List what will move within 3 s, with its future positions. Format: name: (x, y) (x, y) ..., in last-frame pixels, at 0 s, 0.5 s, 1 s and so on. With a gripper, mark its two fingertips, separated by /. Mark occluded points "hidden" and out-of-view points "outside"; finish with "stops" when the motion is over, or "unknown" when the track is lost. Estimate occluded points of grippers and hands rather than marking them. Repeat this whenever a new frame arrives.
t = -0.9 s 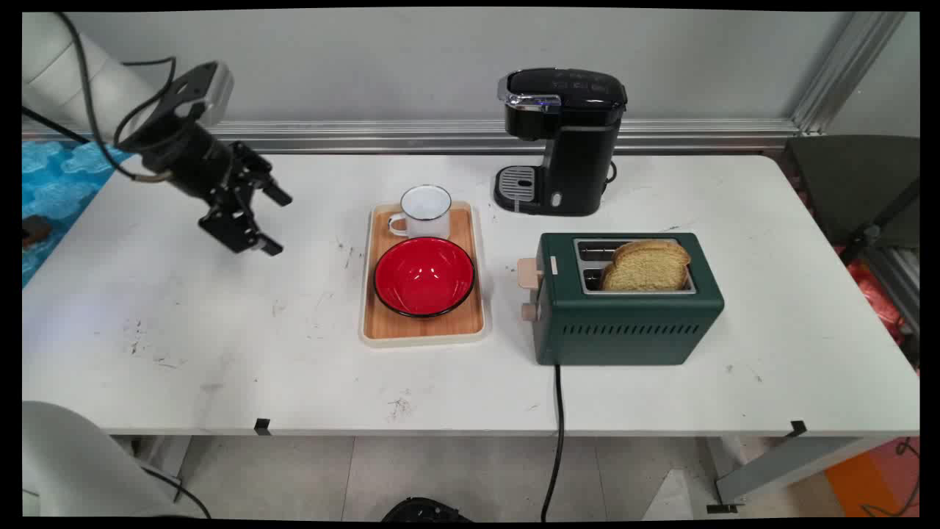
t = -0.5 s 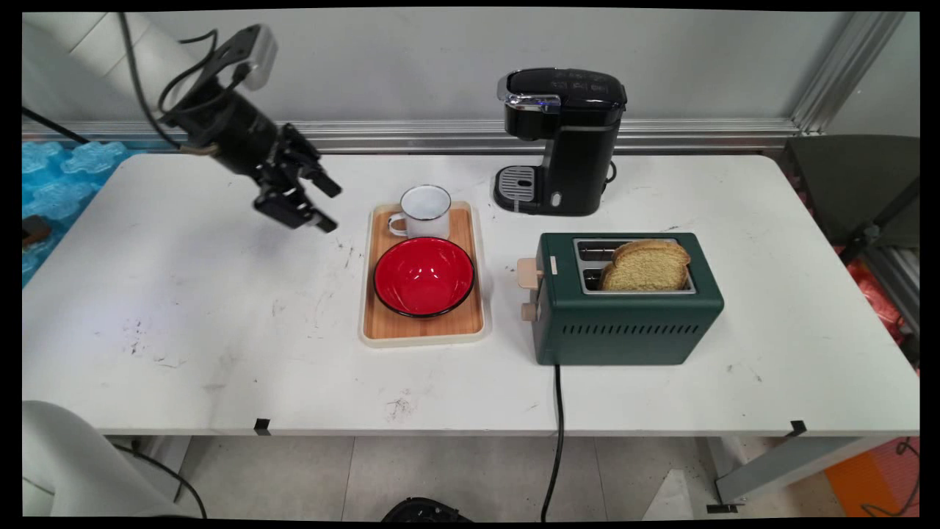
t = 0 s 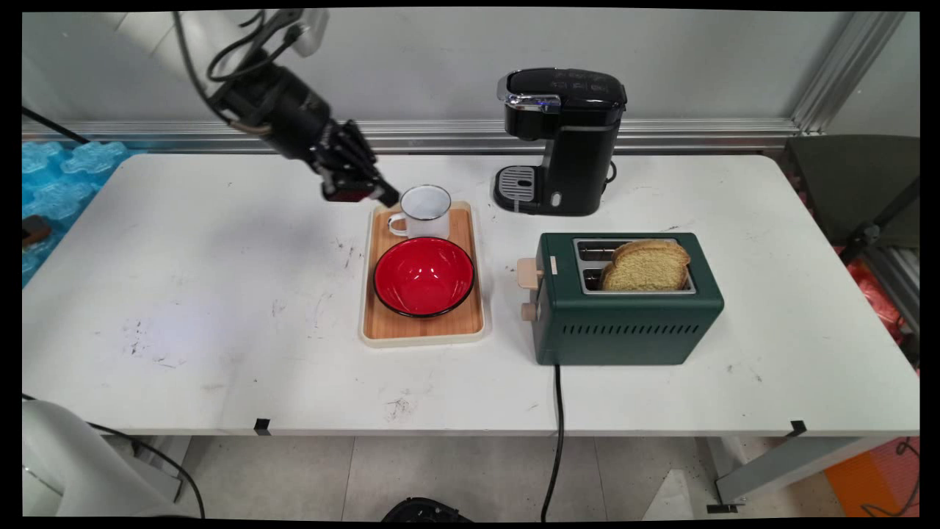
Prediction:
black robot gripper: (392, 203)/(395, 195) (455, 201)/(460, 195) (503, 222)/(508, 216) (525, 243)/(528, 237) (528, 259)/(531, 253) (527, 274)/(530, 268) (526, 289)/(529, 283)

